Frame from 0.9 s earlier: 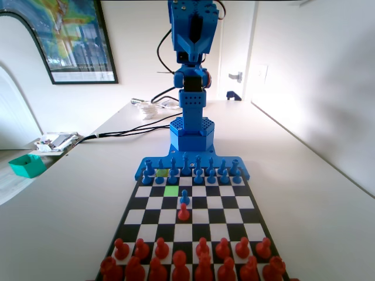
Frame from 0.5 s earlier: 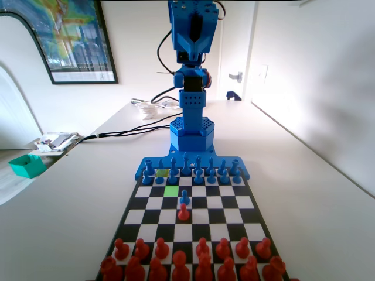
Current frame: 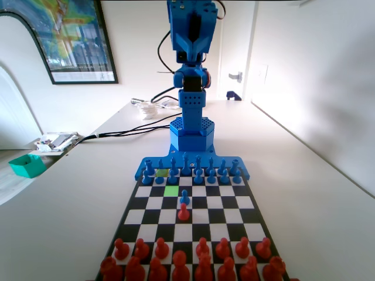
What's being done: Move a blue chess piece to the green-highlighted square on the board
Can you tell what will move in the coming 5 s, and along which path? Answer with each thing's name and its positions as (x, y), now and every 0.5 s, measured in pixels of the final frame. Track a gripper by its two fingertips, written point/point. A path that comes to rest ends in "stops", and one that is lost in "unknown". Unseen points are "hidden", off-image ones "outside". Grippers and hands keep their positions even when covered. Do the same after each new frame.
gripper: (187, 75)/(187, 75) (183, 93)/(183, 93) (157, 125)/(157, 125) (152, 154)/(152, 154) (154, 169)/(158, 169) (150, 175)/(155, 175) (154, 172)/(161, 172) (159, 174)/(166, 174) (162, 175)/(168, 176) (161, 177)/(164, 177) (160, 176)/(161, 176)

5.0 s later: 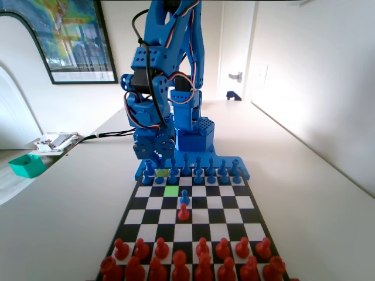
blue chess knight: (161, 167) (158, 159) (158, 169) (173, 185) stops
gripper: (160, 176)/(161, 176) (157, 166)/(158, 166) (157, 178)/(158, 178) (170, 192)/(171, 192) (168, 193)/(169, 193) (168, 191)/(177, 191) (163, 177)/(170, 177) (166, 132)/(166, 132) (187, 87)/(187, 87) (190, 83)/(190, 83) (188, 74)/(188, 74)

